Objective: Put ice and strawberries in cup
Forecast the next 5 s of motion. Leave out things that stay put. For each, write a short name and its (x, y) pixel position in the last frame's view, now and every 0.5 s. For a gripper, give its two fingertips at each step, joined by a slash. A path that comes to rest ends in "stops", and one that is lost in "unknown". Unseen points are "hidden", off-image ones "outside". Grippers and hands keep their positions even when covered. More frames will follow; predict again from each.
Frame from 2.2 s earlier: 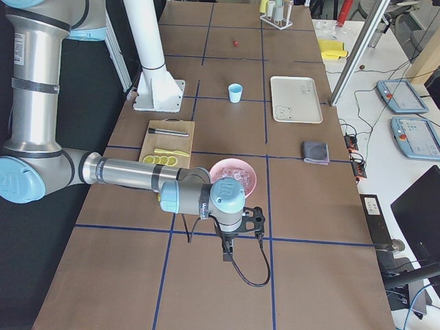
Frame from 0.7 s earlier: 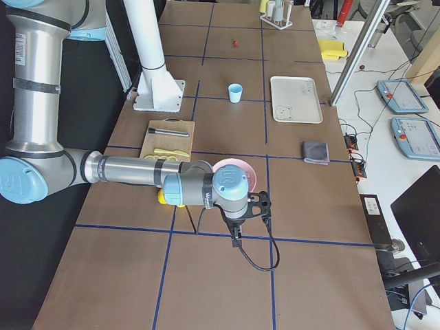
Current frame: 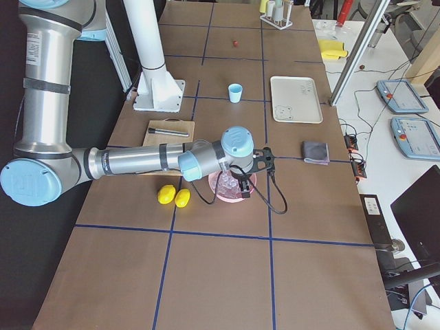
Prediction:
clear ice cube: (226, 182) (226, 182) (226, 182) (226, 182) (226, 182) (226, 182) (226, 182) (225, 179) (232, 160) (241, 138) (251, 116)
robot's right gripper: (241, 168)/(245, 190) (238, 157)/(239, 176) (231, 163)/(233, 181) (226, 165)/(227, 182) (225, 167)/(226, 182) (225, 168)/(227, 182) (226, 170)/(227, 183) (225, 175)/(226, 180) (226, 170)/(227, 176) (239, 154)/(240, 159) (251, 117)/(252, 121)

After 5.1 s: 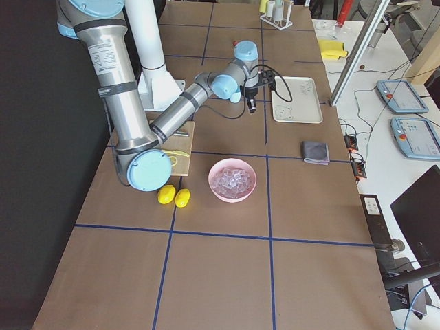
clear ice cube: (252, 111) (245, 85) (237, 81) hidden hidden hidden hidden hidden hidden hidden hidden
robot's right gripper: (251, 108)/(252, 113) (244, 80)/(245, 83) (237, 78)/(237, 81) (235, 82)/(235, 85) (235, 79)/(235, 86) (246, 75)/(247, 86) (252, 85)/(257, 97) (250, 91)/(256, 103) (247, 115)/(256, 129) (235, 149)/(247, 163) (233, 165)/(244, 180)

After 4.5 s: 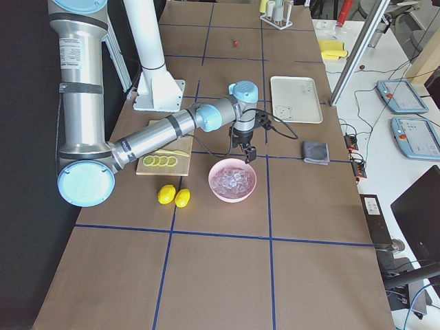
clear ice cube: (242, 185) (242, 185) (242, 185) (242, 185) (242, 184) (241, 183) (247, 175) (257, 159) (253, 126) (245, 90) (241, 86)
robot's right gripper: (234, 151)/(246, 165) (233, 166)/(244, 181) (231, 170)/(242, 185) (228, 175)/(239, 190) (229, 176)/(238, 189) (233, 181)/(236, 185) (239, 179)/(242, 183) (253, 160)/(255, 164) (254, 118)/(256, 122) (246, 86)/(246, 89) (236, 83)/(236, 86)

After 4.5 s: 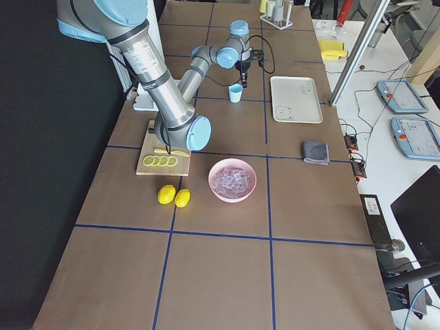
robot's right gripper: (245, 84)/(245, 88) (236, 83)/(236, 86) (235, 83)/(235, 86) (236, 81)/(236, 88) (236, 78)/(236, 89) (241, 83)/(242, 94) (242, 103)/(248, 116) (238, 135)/(248, 149) (235, 159)/(246, 175) (235, 165)/(245, 181) (235, 165)/(244, 181)

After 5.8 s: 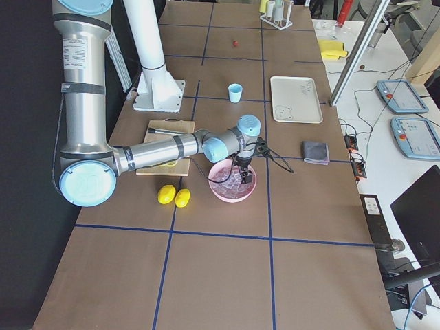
clear ice cube: (245, 179) (245, 179) (250, 172) (256, 164) (261, 153) (262, 127) (249, 100) (240, 89) (236, 87) hidden hidden
robot's right gripper: (234, 167)/(243, 182) (235, 170)/(241, 181) (236, 173)/(239, 178) (242, 168)/(245, 172) (257, 152)/(259, 156) (259, 120)/(260, 124) (247, 93)/(248, 97) (239, 85)/(239, 88) (236, 85)/(236, 88) (236, 85)/(236, 89) (236, 79)/(236, 89)

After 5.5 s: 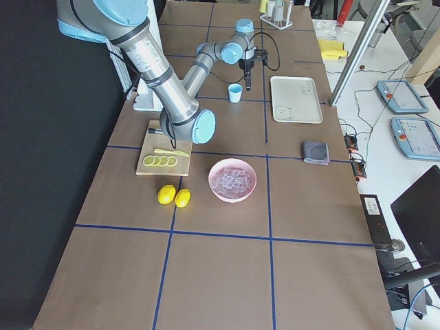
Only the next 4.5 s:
robot's left gripper: outside/(239, 1) outside/(241, 0) outside outside outside/(253, 0) (251, 15)/(248, 21) (244, 30)/(243, 37) (240, 36)/(239, 43) (240, 39)/(238, 46) (237, 40)/(235, 47)
robot's right gripper: (247, 79)/(248, 90) (265, 91)/(270, 104) (267, 135)/(277, 152) (241, 185)/(248, 208) (229, 199)/(232, 223) stops

